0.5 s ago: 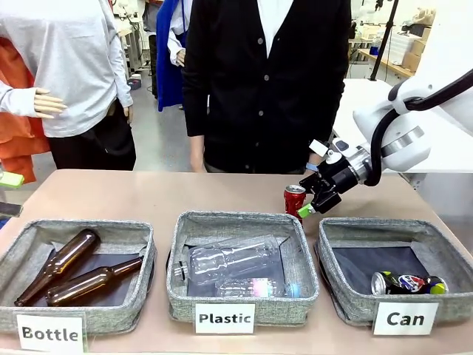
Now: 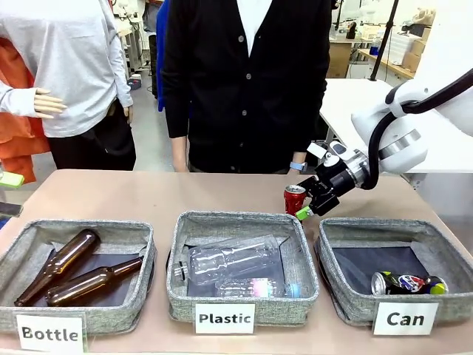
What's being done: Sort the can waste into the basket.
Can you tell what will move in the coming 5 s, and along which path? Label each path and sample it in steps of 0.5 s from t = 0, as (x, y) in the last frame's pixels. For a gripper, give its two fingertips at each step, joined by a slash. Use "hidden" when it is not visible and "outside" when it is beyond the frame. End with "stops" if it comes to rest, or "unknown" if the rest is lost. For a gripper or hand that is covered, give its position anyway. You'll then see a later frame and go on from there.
red soda can: (295, 205) (303, 193) (312, 181) (321, 169) (373, 199) (416, 224) (416, 228) (401, 248) (389, 263) (385, 266) (381, 269)
robot's right gripper: (287, 204)/(296, 217) (284, 209)/(286, 212) (283, 210)/(286, 213) (298, 180)/(298, 180) (361, 208)/(361, 208) (405, 247)/(405, 247) (400, 240)/(406, 250) (403, 237)/(416, 255) (404, 232)/(423, 258) (387, 216)/(393, 235) (376, 195)/(376, 180)

